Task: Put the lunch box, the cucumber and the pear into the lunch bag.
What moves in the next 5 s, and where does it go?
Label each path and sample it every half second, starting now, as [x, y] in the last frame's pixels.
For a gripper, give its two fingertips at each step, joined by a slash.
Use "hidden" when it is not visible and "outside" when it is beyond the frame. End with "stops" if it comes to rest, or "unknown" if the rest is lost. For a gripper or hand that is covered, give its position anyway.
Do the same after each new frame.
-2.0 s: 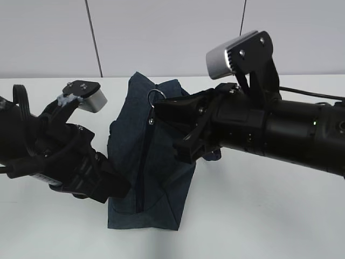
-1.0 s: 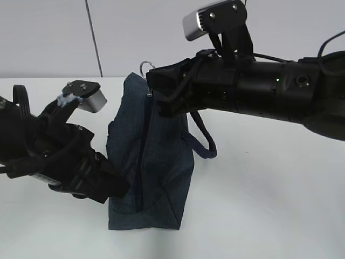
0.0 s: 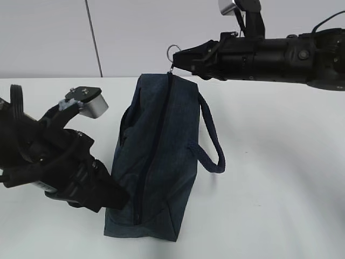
robot's left gripper: [126, 206]/[126, 207] [126, 205]/[126, 205] [124, 205]/[124, 205] [120, 187]/[126, 192] [118, 130]/[135, 135] [143, 78]/[161, 77] [138, 76]/[154, 74] [142, 85]/[153, 84] [149, 92]/[153, 92] [151, 94]/[151, 94] [150, 97]/[151, 97]
robot's right gripper: [181, 57]/[181, 57] [186, 61]/[186, 61] [189, 68]/[189, 68] [185, 62]/[185, 62] [184, 64]/[184, 64] [184, 64]/[184, 64] [184, 64]/[184, 64] [184, 64]/[184, 64] [181, 65]/[181, 65] stops

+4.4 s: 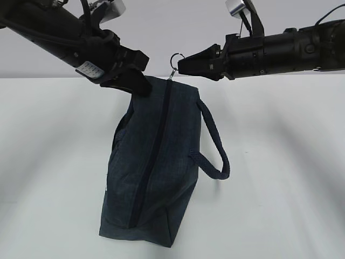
robot's left gripper: [151, 94]/[151, 94] [150, 96]/[151, 95] [147, 93]/[148, 93] [154, 94]/[154, 94] [155, 94]/[156, 95] [156, 94]/[156, 94] [152, 85]/[153, 85] [152, 84]/[153, 84] [157, 93]/[158, 93] [138, 81]/[144, 81] [109, 72]/[125, 70]
robot's right gripper: [182, 65]/[182, 65] [181, 64]/[181, 64] [182, 65]/[182, 65] [179, 66]/[179, 66] [183, 69]/[183, 69] [184, 80]/[184, 80] [188, 84]/[188, 84] [187, 82]/[187, 82] [187, 67]/[193, 69] [194, 51]/[201, 52] [194, 30]/[202, 33]

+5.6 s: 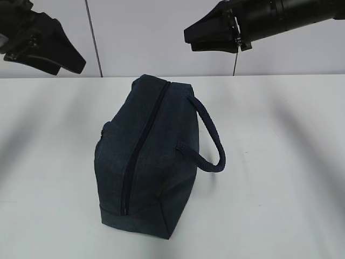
robot's left gripper: [65, 71]/[82, 69] [52, 68]/[69, 66] [53, 63]/[70, 61] [54, 62]/[71, 60] [37, 65]/[57, 65] [17, 52]/[38, 53] outside/[14, 36] outside outside stops
robot's right gripper: [186, 35]/[192, 43] [228, 12]/[239, 15] outside [319, 52]/[331, 52] [238, 88]/[248, 84] [239, 71]/[260, 64] [285, 4]/outside outside outside stops

